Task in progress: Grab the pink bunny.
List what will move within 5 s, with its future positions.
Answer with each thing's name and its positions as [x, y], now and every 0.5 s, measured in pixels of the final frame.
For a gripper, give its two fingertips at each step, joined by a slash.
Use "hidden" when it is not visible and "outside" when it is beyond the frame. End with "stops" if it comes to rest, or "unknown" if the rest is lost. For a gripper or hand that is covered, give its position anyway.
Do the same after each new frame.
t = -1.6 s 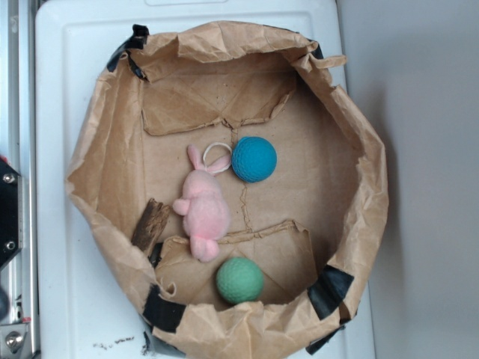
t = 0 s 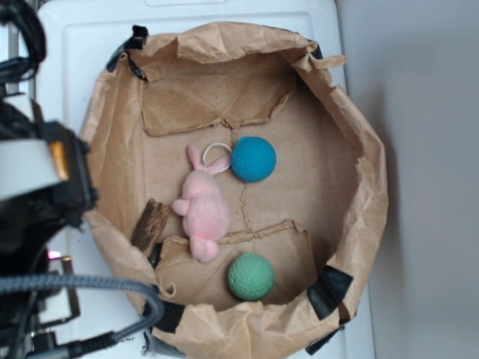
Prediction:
black robot gripper: [49, 299]/[26, 221] [141, 266]/[103, 197] [187, 244]/[140, 182] [165, 237]/[117, 180] [115, 224]/[67, 176] [105, 224]/[60, 176] [101, 227]/[54, 177] [125, 226]/[74, 174] [281, 198]/[236, 146] [315, 208]/[267, 155] [292, 201]/[247, 148]

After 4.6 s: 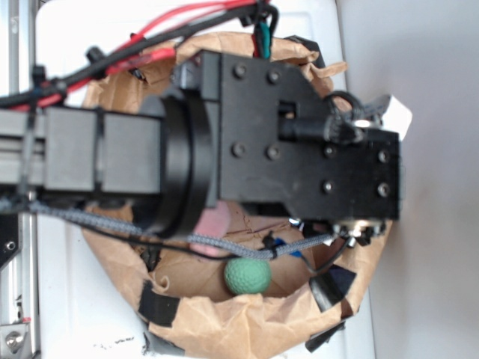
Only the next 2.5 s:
black robot gripper: [322, 209]/[273, 157] [287, 200]/[241, 148] [269, 202]/[223, 150] [260, 211]/[212, 163] [248, 219]/[195, 180] [238, 226]/[181, 193]

